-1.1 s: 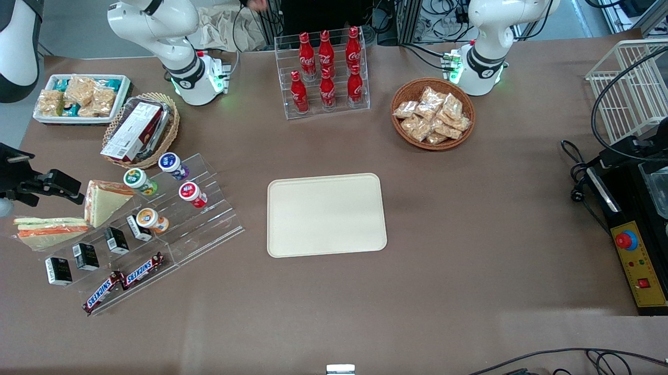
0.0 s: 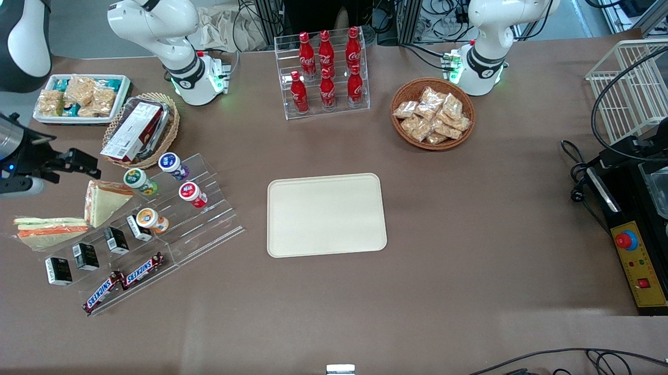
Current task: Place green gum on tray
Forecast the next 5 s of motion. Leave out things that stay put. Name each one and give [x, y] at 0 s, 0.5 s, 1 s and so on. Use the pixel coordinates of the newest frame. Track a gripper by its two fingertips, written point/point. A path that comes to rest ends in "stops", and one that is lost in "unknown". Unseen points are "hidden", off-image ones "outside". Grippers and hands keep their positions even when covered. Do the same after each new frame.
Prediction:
green gum bottle: [140, 182] [140, 182] [140, 182] [140, 182] [140, 182] [140, 182] [115, 176] [108, 168] [175, 169] [239, 177] [257, 185]
gripper: [62, 180]/[99, 176] [90, 171]/[124, 167] [112, 178]/[143, 174] [119, 179]/[149, 176] [122, 178]/[151, 175] [130, 178]/[148, 176] [112, 176]/[131, 174] [71, 155]/[95, 153] [170, 154]/[193, 158] [244, 178]/[263, 184] [265, 192]/[280, 198]

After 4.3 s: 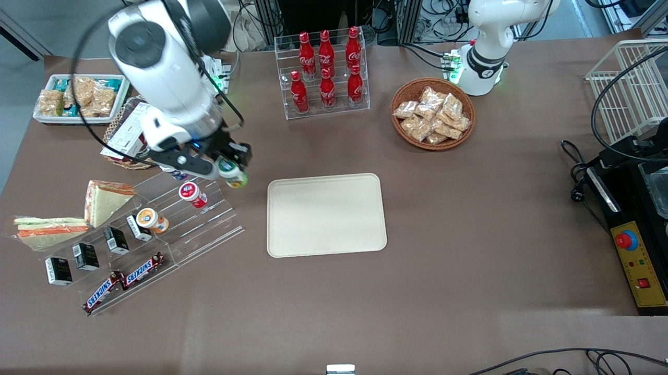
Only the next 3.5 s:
green gum bottle: [232, 173] [250, 181] [267, 190] [278, 195] stops
gripper: [221, 161]/[242, 166] [259, 189]/[276, 195] [272, 192]/[287, 198] [273, 185]/[291, 193] [267, 183]/[291, 193] [236, 150]/[268, 160] [141, 157]/[179, 164] [48, 177]/[88, 177]

